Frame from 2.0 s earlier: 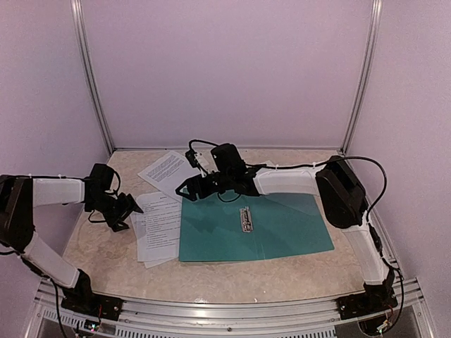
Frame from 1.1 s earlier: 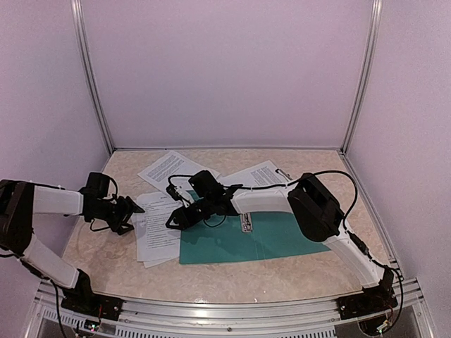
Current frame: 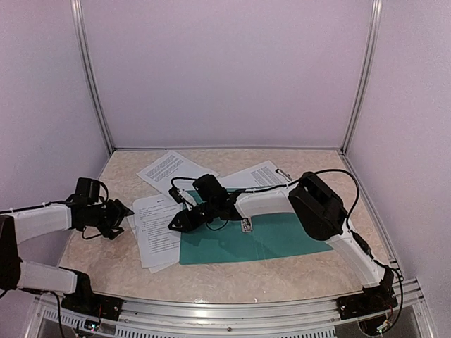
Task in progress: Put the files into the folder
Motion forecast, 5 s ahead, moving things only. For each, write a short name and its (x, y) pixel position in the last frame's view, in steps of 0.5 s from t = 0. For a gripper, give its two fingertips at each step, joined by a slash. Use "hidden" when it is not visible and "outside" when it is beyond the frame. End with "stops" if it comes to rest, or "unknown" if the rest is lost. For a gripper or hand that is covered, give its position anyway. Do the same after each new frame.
stack of printed white sheets: (163, 230) (163, 231) (163, 229) (163, 231) (163, 231) (166, 225) (171, 209) (176, 193) (198, 233) (202, 238) (200, 238)
robot's left gripper: (123, 228)/(132, 212) (127, 225)/(136, 211) (137, 218)/(143, 205) (136, 222)/(141, 209) (144, 220)/(148, 209) (146, 219)/(146, 219) (129, 183)/(129, 183) (165, 163)/(165, 163) (183, 210)/(183, 210) (185, 220)/(186, 220) (181, 222)/(182, 221)
robot's right gripper: (170, 229)/(176, 226) (172, 230)/(177, 227) (173, 230)/(177, 227) (173, 230)/(177, 228) (173, 230)/(177, 228) (170, 231)/(179, 226) (177, 217)/(194, 207) (219, 202)/(241, 196) (233, 200)/(255, 197) (223, 211)/(243, 208) (214, 218)/(233, 214)

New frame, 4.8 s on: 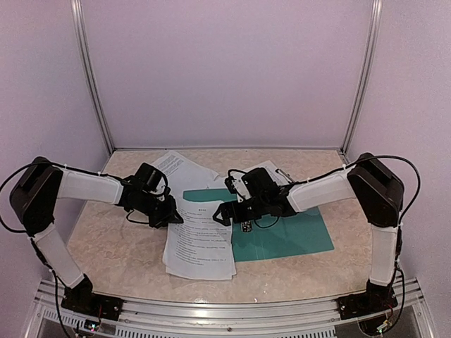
robot's left gripper: (181, 222)/(183, 221) (179, 223)/(183, 221) (178, 225)/(184, 221) (178, 226)/(184, 222) (177, 227)/(185, 223) stops
robot's right gripper: (215, 217)/(234, 214) (212, 216)/(232, 213) (209, 214)/(229, 211) (207, 215)/(227, 210) (205, 216)/(224, 209) (204, 217)/(222, 211) (208, 215)/(228, 208) (213, 244)/(232, 234) (215, 257)/(234, 246) (211, 262)/(230, 251) (212, 261)/(232, 250)

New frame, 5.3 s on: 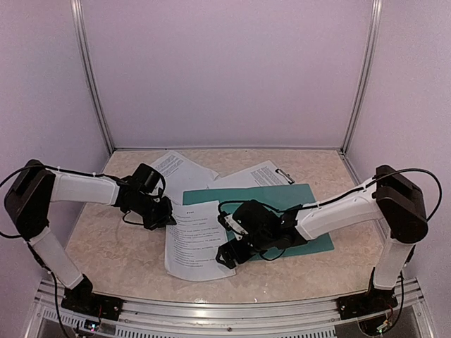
stack of printed white sheets: (197, 240) (193, 239) (187, 236) (186, 237) (193, 240) (199, 244) (206, 248) (213, 252) (218, 256) (213, 261) (213, 262)
open green folder: (252, 223) (252, 223) (252, 223) (252, 223) (246, 224) (240, 226) (234, 227) (228, 228) (223, 230) stops
robot's left gripper: (175, 223)/(175, 223) (175, 213)/(175, 213) (176, 210)/(176, 210) (177, 207)/(177, 207) (178, 207)/(178, 207) (177, 196)/(177, 196) (188, 172)/(188, 172) (209, 196)/(209, 196) (212, 227)/(212, 227) (205, 235)/(205, 235) (207, 234)/(207, 234)
robot's right gripper: (217, 259)/(237, 247) (243, 214)/(267, 204) (279, 196)/(300, 184) (292, 197)/(313, 190) (296, 198)/(315, 198) (288, 216)/(308, 218) (271, 208)/(295, 204) (275, 201)/(298, 192) (267, 210)/(285, 196) (261, 214)/(275, 198) (261, 215)/(272, 201)

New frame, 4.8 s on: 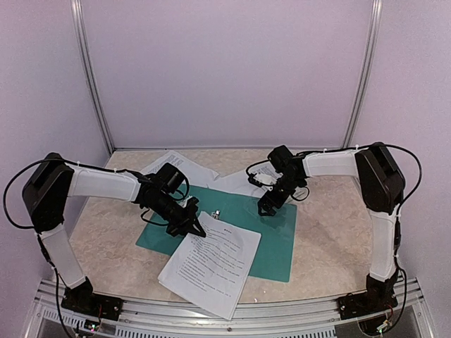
robot's right gripper: (260, 214)/(273, 199) (264, 212)/(272, 201) (268, 207)/(273, 202) (270, 210)/(280, 199) (265, 208)/(279, 193) (253, 212)/(267, 196) (251, 216)/(264, 200) (248, 217)/(261, 201) (249, 217)/(261, 202) (251, 215)/(259, 204) (253, 212)/(258, 206)

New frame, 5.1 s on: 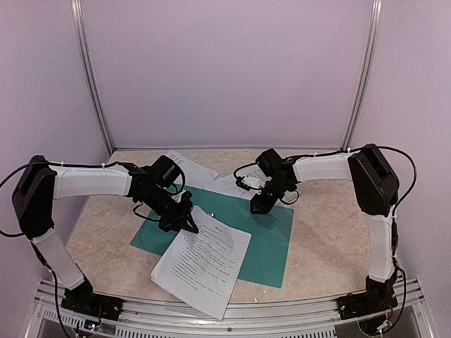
stack of printed white sheets: (204, 260) (208, 256) (213, 251) (213, 250) (207, 255) (204, 258) (203, 257) (201, 253) (200, 241) (205, 232) (208, 227)
robot's left gripper: (197, 232)/(197, 232) (202, 226)/(202, 226) (212, 216)/(212, 216) (207, 219)/(207, 219) (198, 224)/(198, 224) (194, 228)/(194, 228) (194, 228)/(194, 228) (194, 228)/(194, 228) (188, 207)/(188, 207) (198, 199)/(198, 199) (203, 200)/(203, 200)
robot's right gripper: (253, 212)/(258, 206) (253, 211)/(257, 207) (253, 211)/(256, 207) (253, 211)/(256, 207) (246, 216)/(259, 200) (244, 218)/(255, 200) (244, 215)/(253, 202) (247, 211)/(253, 202) (249, 208)/(254, 202) stops

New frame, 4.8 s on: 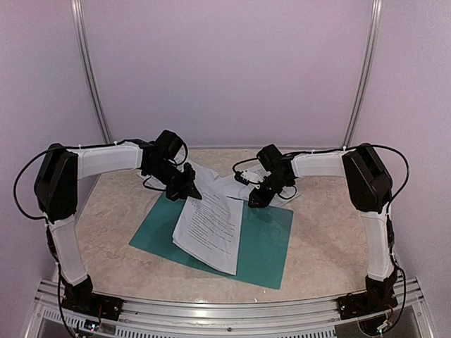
stack of printed white sheets: (209, 226) (206, 229) (202, 231) (199, 233) (199, 234) (199, 234) (199, 234) (199, 235) (199, 235) (200, 234) (190, 237)
robot's left gripper: (201, 198)/(201, 198) (193, 202)/(193, 202) (194, 196)/(194, 196) (192, 202)/(192, 202) (192, 203)/(192, 203) (192, 202)/(192, 202) (192, 202)/(192, 202) (192, 203)/(192, 203) (192, 203)/(192, 203) (199, 200)/(199, 200) (186, 206)/(186, 206)
robot's right gripper: (250, 207)/(253, 202) (250, 207)/(253, 202) (248, 211)/(256, 201) (251, 215)/(264, 197) (261, 241)/(274, 222) (265, 236)/(279, 218) (267, 230)/(280, 215) (266, 225)/(275, 215) (267, 222)/(276, 214) (262, 217)/(278, 200) (241, 209)/(254, 189)

